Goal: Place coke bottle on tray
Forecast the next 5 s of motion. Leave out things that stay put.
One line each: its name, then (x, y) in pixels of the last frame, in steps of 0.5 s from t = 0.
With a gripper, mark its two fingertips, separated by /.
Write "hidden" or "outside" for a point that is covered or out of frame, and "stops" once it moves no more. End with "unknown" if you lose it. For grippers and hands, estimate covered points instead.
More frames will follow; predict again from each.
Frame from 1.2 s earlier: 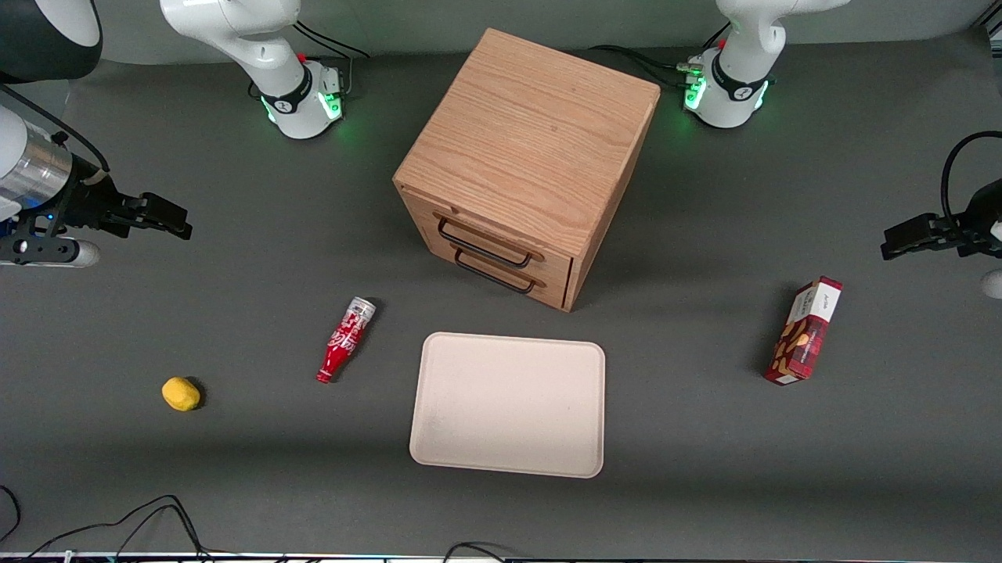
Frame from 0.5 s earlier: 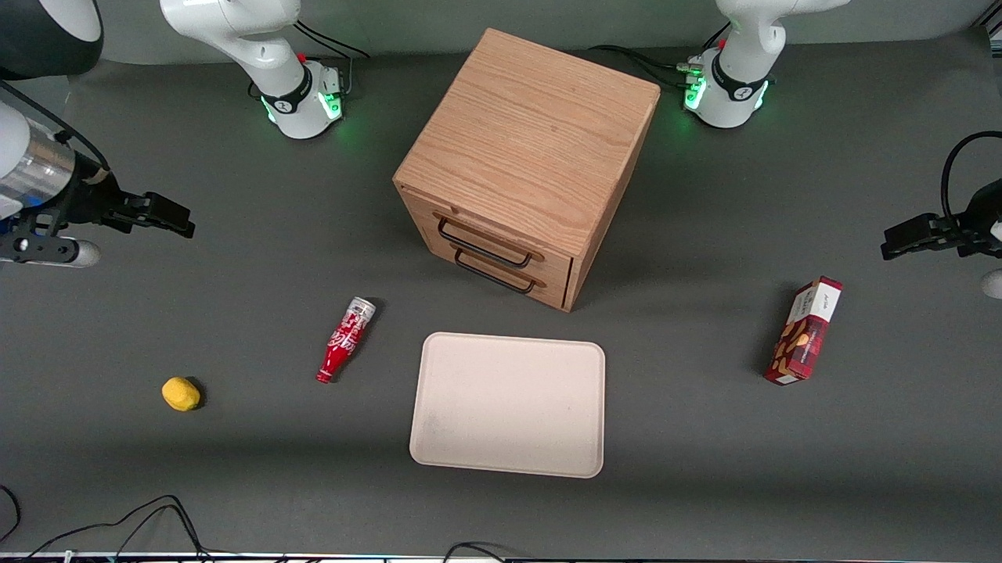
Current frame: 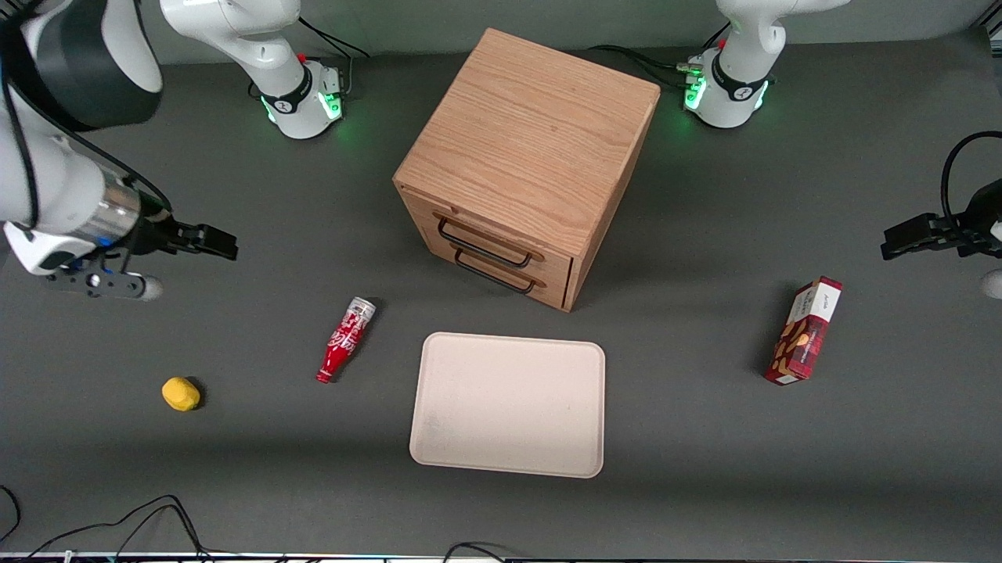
red coke bottle: (346, 336) (346, 336) (346, 336) (346, 336) (346, 336) (346, 336) (347, 336) (329, 329) (291, 312) (252, 296) (279, 326)
gripper: (180, 249)/(234, 254) (242, 289)/(292, 297) (282, 317)/(324, 331) (309, 319)/(347, 336) (327, 324)/(363, 341) (330, 329)/(365, 345) (333, 331)/(363, 345) (338, 334)/(358, 344) (325, 334)/(346, 344) (248, 297)/(275, 308) (180, 258)/(212, 270)

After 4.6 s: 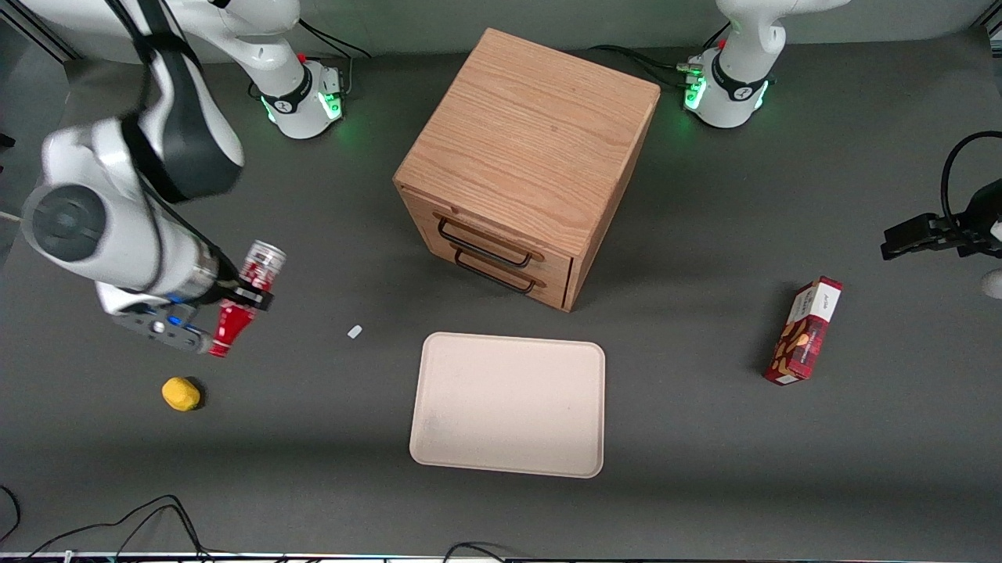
red coke bottle: (247, 294) (283, 330) (318, 366) (389, 403) (424, 406) (435, 402) stops
gripper: (237, 290)/(265, 301) (179, 261)/(211, 272) (283, 350)/(313, 356) (386, 409)/(413, 410) (417, 402)/(442, 402) (424, 401)/(449, 402) (415, 402)/(457, 403) (415, 403)/(457, 403) (385, 391)/(432, 393) (295, 338)/(347, 341) (177, 269)/(234, 269)

